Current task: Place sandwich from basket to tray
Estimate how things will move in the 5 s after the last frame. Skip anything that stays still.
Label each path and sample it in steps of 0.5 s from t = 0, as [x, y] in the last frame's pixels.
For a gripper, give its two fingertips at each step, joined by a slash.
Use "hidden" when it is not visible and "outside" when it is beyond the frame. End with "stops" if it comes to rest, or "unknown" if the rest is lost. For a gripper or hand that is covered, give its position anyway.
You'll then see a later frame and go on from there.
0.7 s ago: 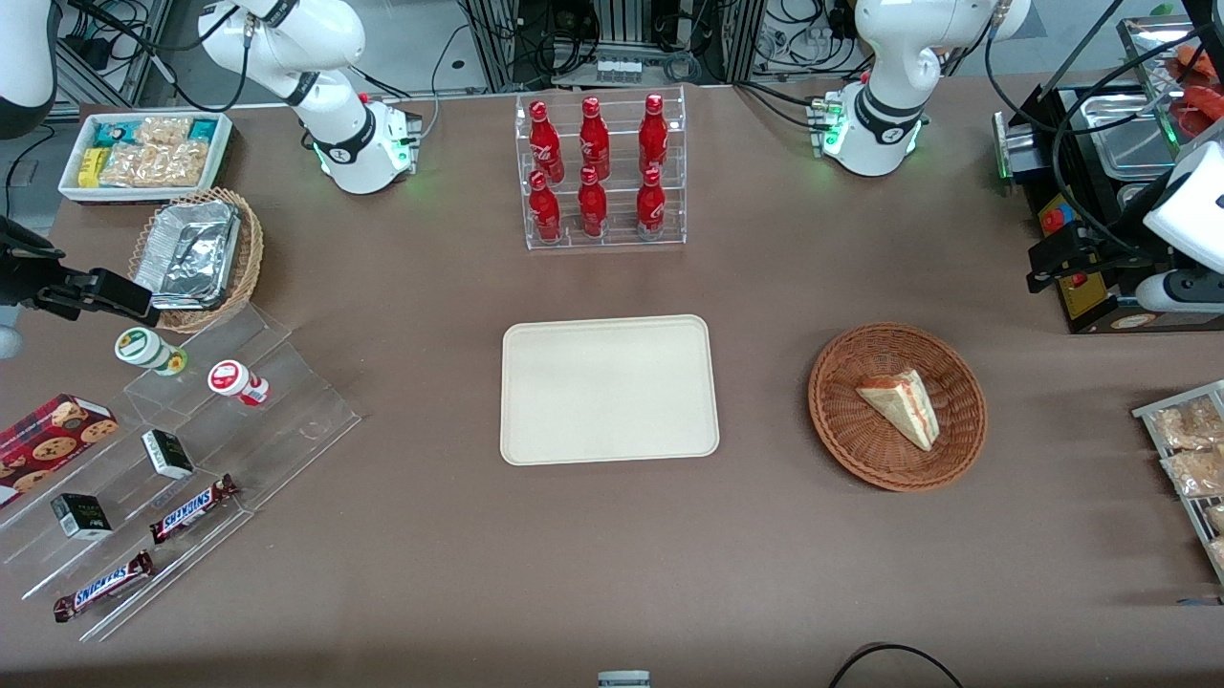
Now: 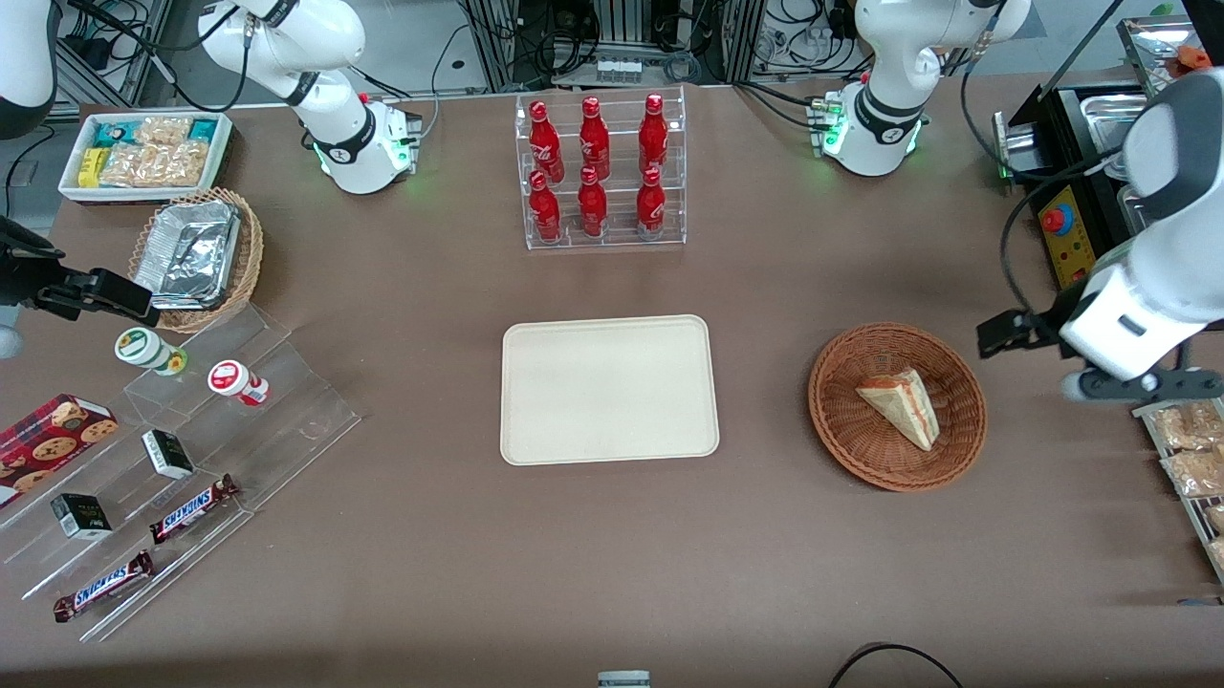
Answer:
triangular sandwich: [903, 407] [903, 407] [903, 407] [903, 407] [903, 408] [903, 412] [907, 413] [887, 399] [771, 395] [672, 391] [643, 385]
gripper: [987, 349]/[1061, 348] [940, 384]/[1002, 368] [914, 391]/[964, 365] [898, 395]/[944, 370] [890, 403]/[933, 378] [884, 408]/[924, 384] [898, 404]/[913, 396] [916, 380]/[925, 376] [762, 373]/[772, 372] [639, 361]/[648, 361] [603, 354]/[612, 355]

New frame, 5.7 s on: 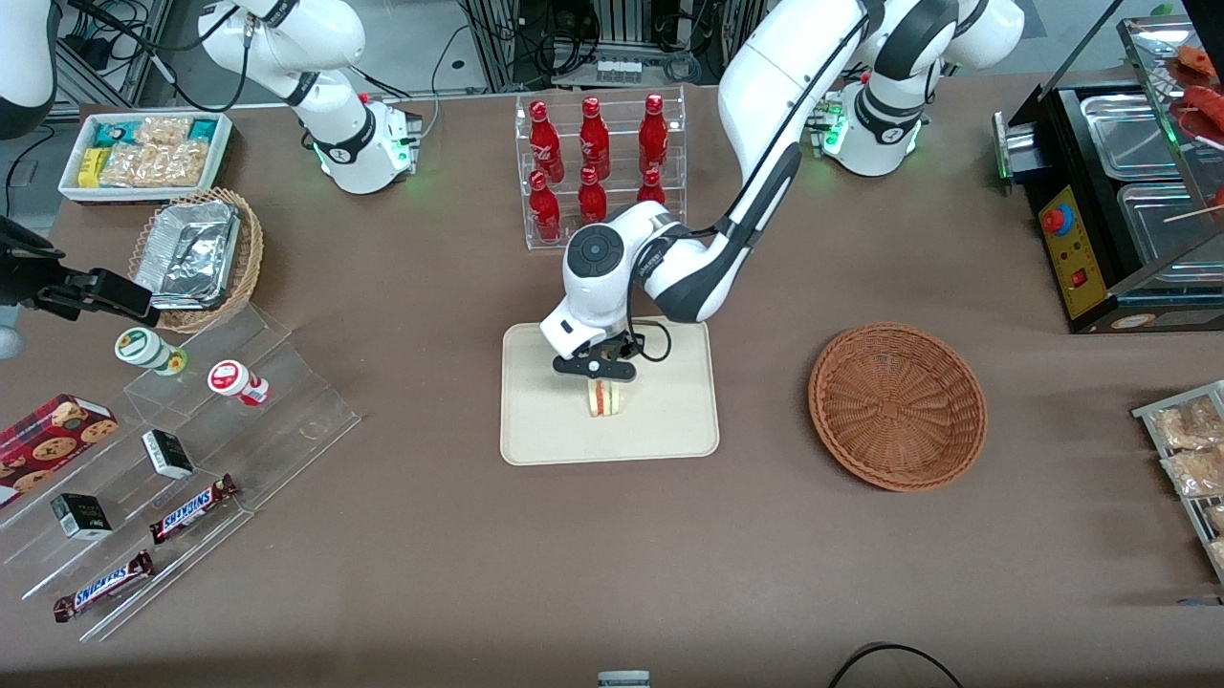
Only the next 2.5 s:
gripper: [597, 360]/[611, 361] [580, 361]/[629, 364] [630, 352]/[692, 348] [733, 357]/[800, 343] [857, 355]/[929, 341] [970, 316]/[1047, 307]

